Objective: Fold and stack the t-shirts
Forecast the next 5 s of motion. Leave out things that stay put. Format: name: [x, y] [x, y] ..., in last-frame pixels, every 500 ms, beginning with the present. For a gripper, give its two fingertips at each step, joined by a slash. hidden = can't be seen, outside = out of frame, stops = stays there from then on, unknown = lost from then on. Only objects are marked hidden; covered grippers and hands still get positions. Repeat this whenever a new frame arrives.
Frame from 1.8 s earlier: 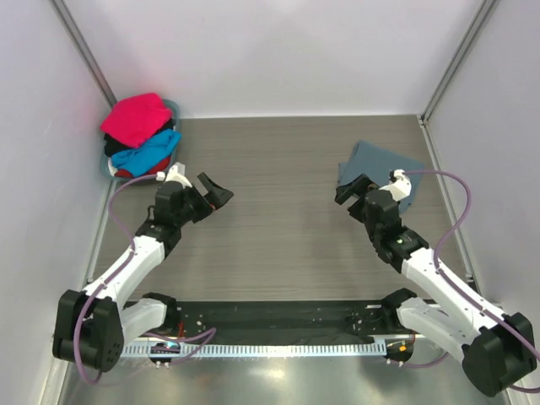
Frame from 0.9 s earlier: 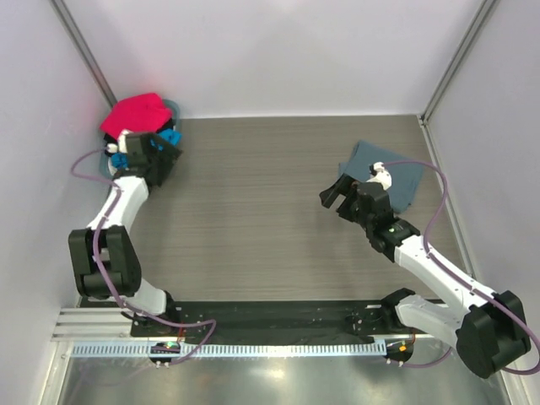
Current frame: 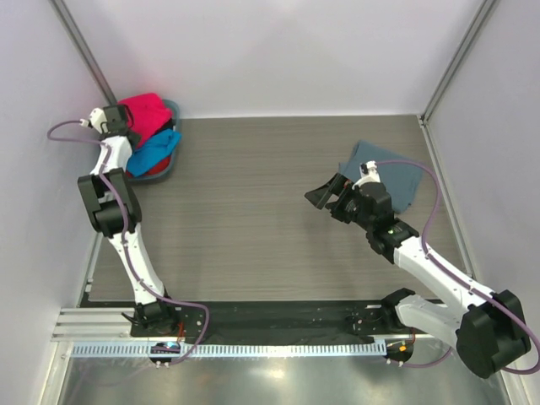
bright red t-shirt: [137, 119] [140, 118] [210, 130] [269, 246] [283, 273] [283, 273] [283, 273] [283, 273] [280, 269] [260, 241] [245, 217]
folded grey-blue t-shirt: [382, 175] [382, 175] [382, 175] [382, 175] [382, 175] [382, 175] [385, 178] [390, 181] stops
robot's left gripper: [129, 147]/[133, 142] [133, 132]/[133, 132] [214, 94]/[214, 94] [202, 154]/[222, 132] [220, 205]/[240, 190] [224, 202]/[247, 196] [235, 203]/[259, 199] [271, 217]/[297, 225] [288, 249]/[307, 264] [288, 253]/[288, 253] [248, 194]/[248, 194]
robot's right gripper: [307, 195]/[325, 205] [306, 197]/[325, 207] [316, 192]/[339, 201] [318, 194]/[342, 203] [310, 197]/[332, 202] [320, 180]/[340, 185] [336, 170]/[354, 178] [352, 175]/[373, 185] [340, 179]/[361, 190] [341, 175]/[362, 186] [301, 198]/[319, 200]

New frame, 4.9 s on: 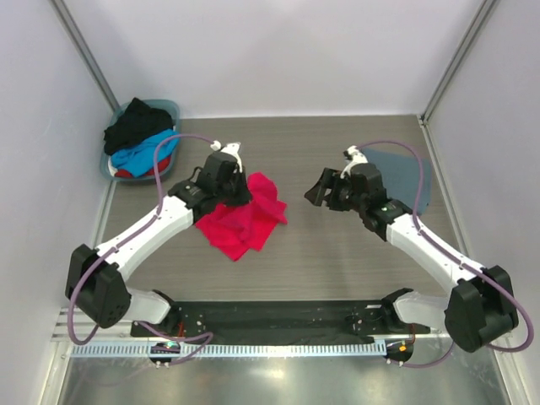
bright red t-shirt: [243, 216] [255, 221] [262, 222] [265, 227] stops
robot's left gripper: [250, 196]/[250, 196] [254, 196]/[254, 196] [256, 146]/[256, 146] [243, 175]/[260, 169] [208, 192]/[232, 178] [217, 217]/[234, 211] [223, 234]/[234, 232] [227, 237]/[234, 236] [233, 232]/[233, 232] [215, 218]/[215, 218] [195, 211]/[195, 211]
robot's right gripper: [306, 195]/[324, 198] [298, 205]/[316, 206] [318, 186]/[339, 189] [315, 191]/[334, 194] [302, 203]/[320, 203] [300, 202]/[319, 202] [300, 202]/[319, 202] [300, 202]/[319, 202] [299, 207]/[317, 206] [298, 251]/[318, 246] [306, 262]/[319, 258]

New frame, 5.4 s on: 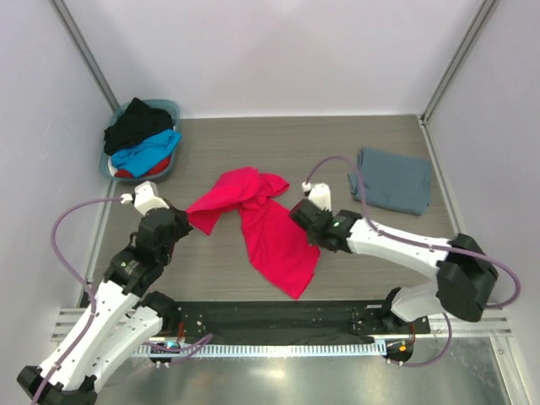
bright red t-shirt: [262, 226] [287, 233] [288, 236] [288, 236] [282, 235] [274, 234] [273, 234] [273, 234] [273, 234] [273, 224] [271, 195]
robot's left gripper: [185, 212]/[185, 212] [131, 176]/[131, 176] [186, 223]/[215, 214] [224, 235]/[251, 236] [238, 223]/[240, 223] [197, 212]/[197, 212] [201, 213]/[201, 213] [200, 213]/[200, 213] [201, 213]/[201, 213] [202, 213]/[202, 213] [201, 176]/[201, 176]
robot's right gripper: [317, 233]/[317, 233] [337, 183]/[337, 183] [322, 184]/[334, 186] [314, 190]/[328, 192] [312, 192]/[326, 194] [279, 225]/[298, 220] [271, 226]/[283, 222] [258, 221]/[274, 215] [255, 208]/[268, 204] [263, 207]/[263, 207] [292, 135]/[292, 135]

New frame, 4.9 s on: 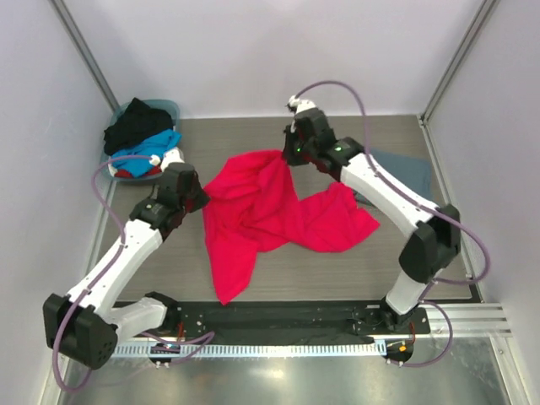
bright red t-shirt: [274, 214] [275, 172] [293, 171] [296, 186] [267, 204] [243, 205] [241, 205] [241, 205] [241, 205] [244, 192] [245, 186]
robot's left gripper: [205, 194]/[205, 194] [174, 127]/[174, 127] [210, 122]/[210, 122] [238, 148]/[238, 148] [185, 150]/[185, 150] [159, 187]/[167, 161] [185, 213]/[198, 191] [206, 206]/[220, 188] [214, 209]/[226, 191] [213, 207]/[225, 190] [213, 211]/[228, 195]
robot's right gripper: [283, 157]/[283, 157] [350, 102]/[350, 102] [402, 89]/[402, 89] [312, 89]/[312, 89] [263, 103]/[274, 105] [274, 144]/[290, 145] [316, 188]/[330, 191] [331, 225]/[342, 228] [324, 220]/[334, 223] [332, 171]/[332, 171] [316, 160]/[337, 166]

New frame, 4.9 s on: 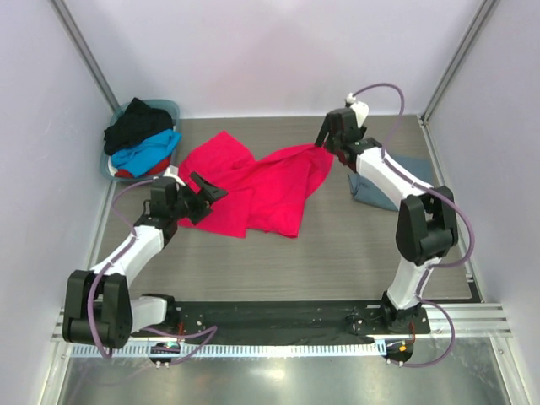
bright red t-shirt: [245, 186] [245, 186] [246, 186] [246, 186] [246, 186] [246, 186] [251, 186] [258, 187] [263, 188] stops
robot's left gripper: [213, 209]/[226, 193] [219, 213]/[237, 206] [226, 226]/[244, 225] [224, 229]/[245, 229] [229, 228]/[251, 230] [233, 230]/[235, 230] [219, 226]/[219, 226] [244, 225]/[264, 229] [267, 227]/[283, 232] [270, 230]/[285, 236] [264, 232]/[264, 232]
robot's right gripper: [321, 140]/[342, 148] [314, 195]/[330, 199] [304, 204]/[317, 207] [301, 203]/[313, 205] [298, 208]/[309, 210] [299, 205]/[304, 206] [321, 196]/[321, 196] stops

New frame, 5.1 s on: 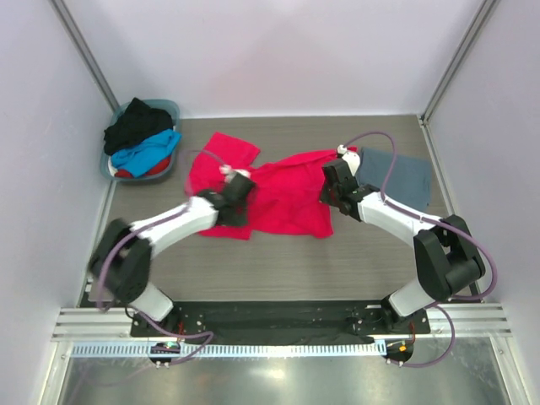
bright red t-shirt: [262, 187] [256, 183] [232, 191] [232, 189] [232, 188] [231, 186] [230, 183] [230, 182] [231, 183] [233, 186] [236, 190]
robot's left gripper: [240, 222]/[240, 222] [167, 201]/[167, 201] [131, 169]/[131, 169] [141, 136]/[141, 136] [139, 120]/[139, 120] [134, 120]/[134, 120] [136, 120]/[136, 120] [138, 119]/[138, 119] [136, 118]/[136, 118] [147, 126]/[147, 126] [152, 129]/[152, 129]
robot's right gripper: [325, 195]/[325, 195] [330, 195]/[330, 195] [305, 201]/[318, 202] [263, 228]/[281, 219] [239, 249]/[257, 231] [253, 222]/[264, 216] [283, 216]/[294, 211] [295, 225]/[304, 221] [305, 240]/[312, 237] [305, 245]/[313, 242] [301, 249]/[311, 244]

